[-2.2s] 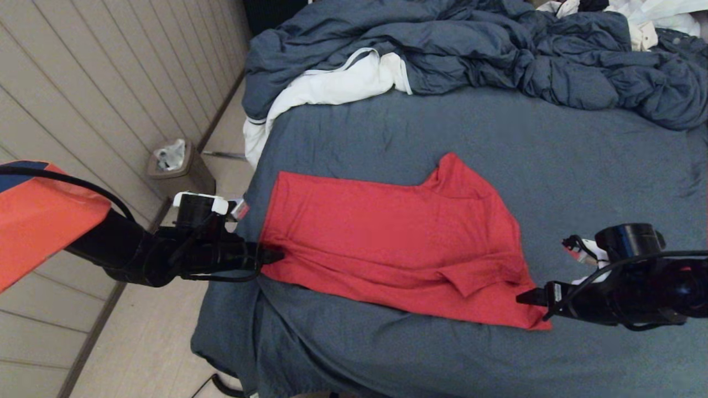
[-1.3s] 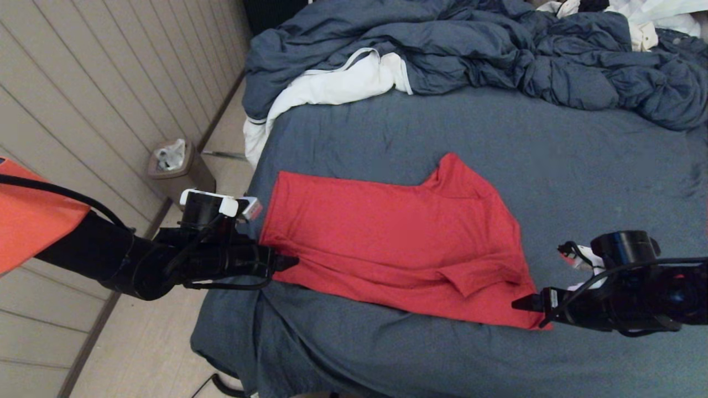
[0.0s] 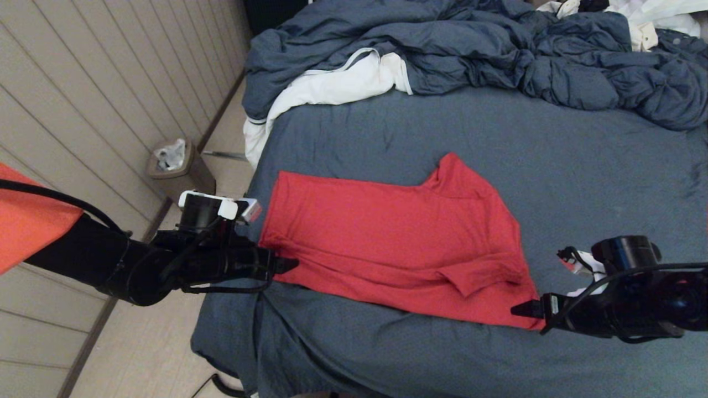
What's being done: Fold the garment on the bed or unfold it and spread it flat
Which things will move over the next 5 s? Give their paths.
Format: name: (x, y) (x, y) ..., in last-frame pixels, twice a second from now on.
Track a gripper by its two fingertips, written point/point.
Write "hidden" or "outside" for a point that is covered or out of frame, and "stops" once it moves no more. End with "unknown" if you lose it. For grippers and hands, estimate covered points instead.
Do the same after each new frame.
red t-shirt: (407, 242) (407, 242) (407, 242) (407, 242) (407, 242) (407, 242) (407, 242) (407, 243) (407, 253) (405, 275) (403, 294)
robot's left gripper: (262, 253)/(303, 261) (267, 267)/(307, 273) (264, 261)/(303, 266) (271, 262)/(288, 265) (278, 262)/(280, 262) (278, 257)/(280, 258) (279, 257)/(280, 257) (278, 259)/(280, 259) (263, 278)/(264, 278) (254, 312)/(256, 312) (250, 339)/(251, 339)
robot's right gripper: (517, 312)/(565, 322) (516, 313)/(564, 323) (516, 313)/(564, 323) (516, 313)/(564, 322) (517, 313)/(565, 323) (511, 305)/(556, 314) (527, 317)/(536, 318) (533, 320)/(534, 320) (548, 337)/(549, 337) (563, 366)/(564, 366) outside

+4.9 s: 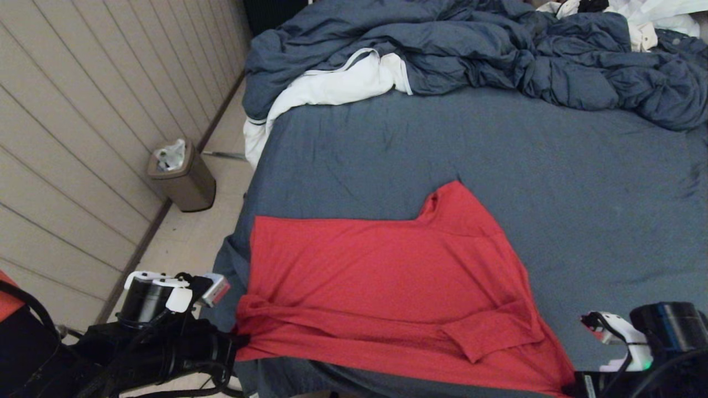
robot's left gripper: (250, 337)/(252, 338) (241, 337)/(259, 344) (230, 316)/(264, 326) (207, 272)/(249, 278) (201, 219)/(224, 219) (232, 212)/(233, 212) (250, 208)/(255, 208) (250, 204)/(274, 203) (254, 221)/(284, 219) (253, 225)/(287, 224) (252, 219)/(288, 217)
robot's right gripper: (572, 396)/(573, 396) outside (554, 378)/(598, 381) (555, 333)/(606, 337) (579, 287)/(598, 289) (570, 262)/(572, 262) (527, 244)/(538, 246) (500, 232)/(529, 238) (491, 228)/(526, 236) (489, 235)/(527, 243) (489, 239)/(529, 247)

